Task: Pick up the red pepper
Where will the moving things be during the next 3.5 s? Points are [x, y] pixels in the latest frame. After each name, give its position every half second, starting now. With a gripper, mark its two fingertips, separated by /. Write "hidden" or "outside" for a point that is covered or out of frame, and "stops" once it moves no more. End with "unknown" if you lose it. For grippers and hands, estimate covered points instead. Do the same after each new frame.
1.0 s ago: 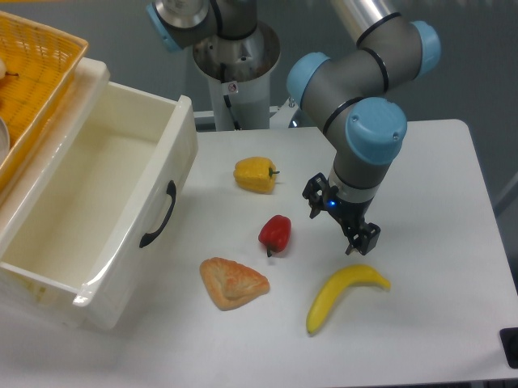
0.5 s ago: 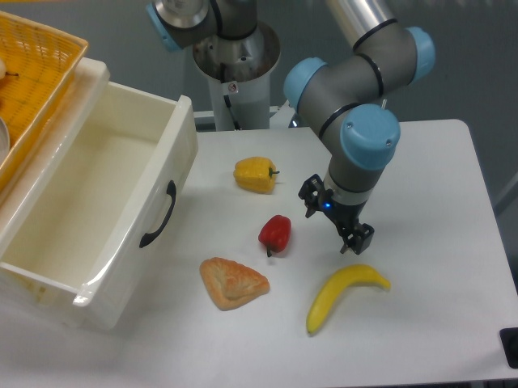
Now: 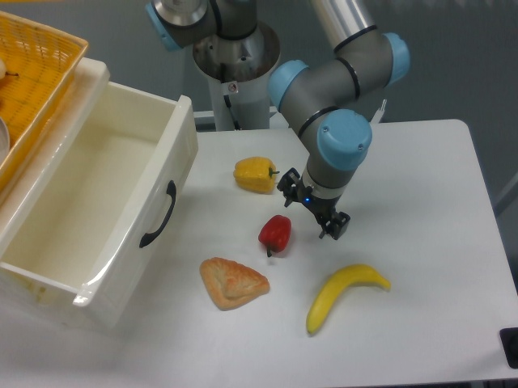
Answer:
red pepper: [275, 234] [275, 234] [275, 234] [275, 234] [274, 234] [274, 235] [292, 241] [308, 247]
gripper: [316, 234]/[286, 205] [305, 228]/[271, 203] [294, 232]/[259, 210] [294, 239]/[259, 217] [287, 243]/[253, 222] [280, 241]/[259, 227] [295, 244]/[280, 235] [323, 254]/[307, 243]

